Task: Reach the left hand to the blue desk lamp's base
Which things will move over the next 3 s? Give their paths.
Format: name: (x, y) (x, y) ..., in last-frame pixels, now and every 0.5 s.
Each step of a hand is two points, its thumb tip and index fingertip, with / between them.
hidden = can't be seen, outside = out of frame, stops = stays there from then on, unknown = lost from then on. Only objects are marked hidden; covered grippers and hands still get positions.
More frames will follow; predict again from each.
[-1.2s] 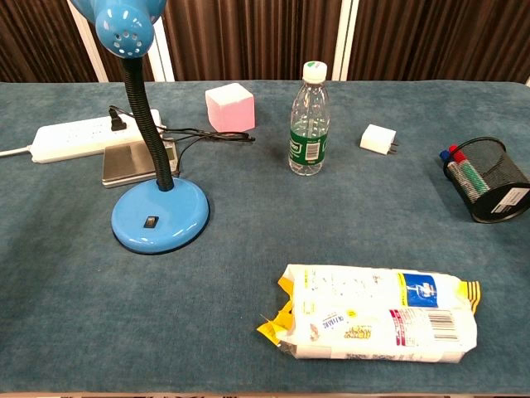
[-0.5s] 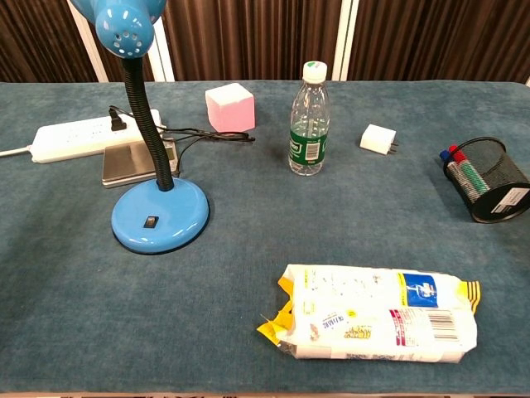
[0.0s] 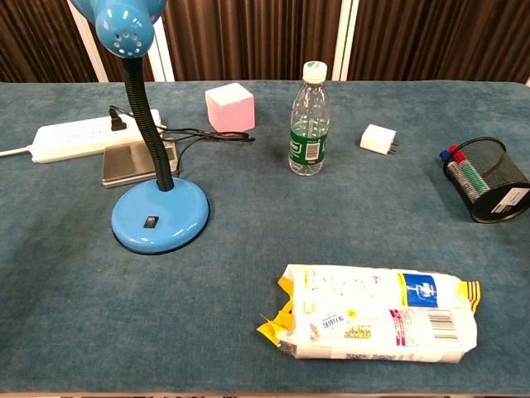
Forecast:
left robot hand: outside outside (76, 210)/(125, 192) (99, 224)/(144, 204) (104, 232)/(148, 211) (107, 236)/(152, 217) (108, 239)/(154, 219)

